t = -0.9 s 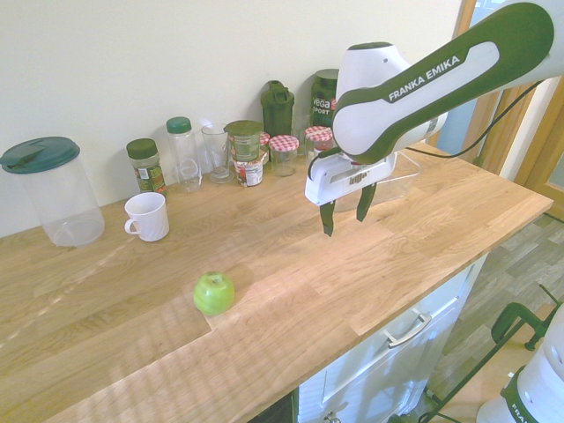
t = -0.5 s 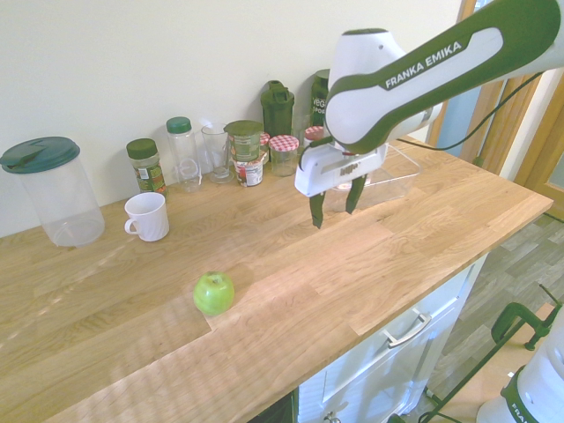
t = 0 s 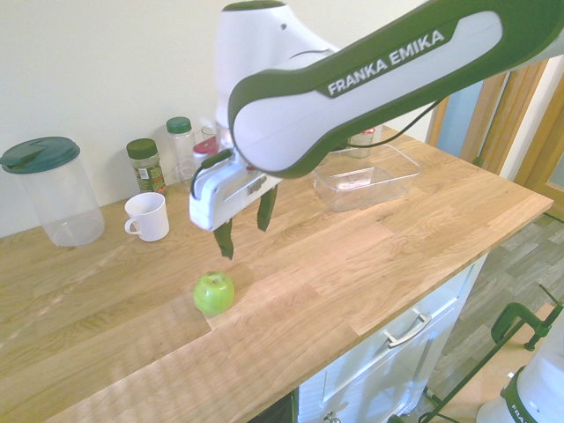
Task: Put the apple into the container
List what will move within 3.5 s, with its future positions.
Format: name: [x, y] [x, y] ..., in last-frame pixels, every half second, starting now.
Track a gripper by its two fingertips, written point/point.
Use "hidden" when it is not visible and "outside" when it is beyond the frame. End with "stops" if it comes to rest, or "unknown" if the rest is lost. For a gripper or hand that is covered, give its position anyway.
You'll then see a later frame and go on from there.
green apple: [213, 293] [213, 293] [213, 293] [226, 246] [238, 198] [324, 150] [371, 165] [364, 183]
robot gripper: [228, 258]/[263, 230] [208, 296]/[236, 260] [201, 321]/[227, 283] [213, 268]/[241, 237] [224, 214]/[254, 191] [308, 161]/[340, 149] [357, 174]/[383, 164] [352, 191]/[375, 182]

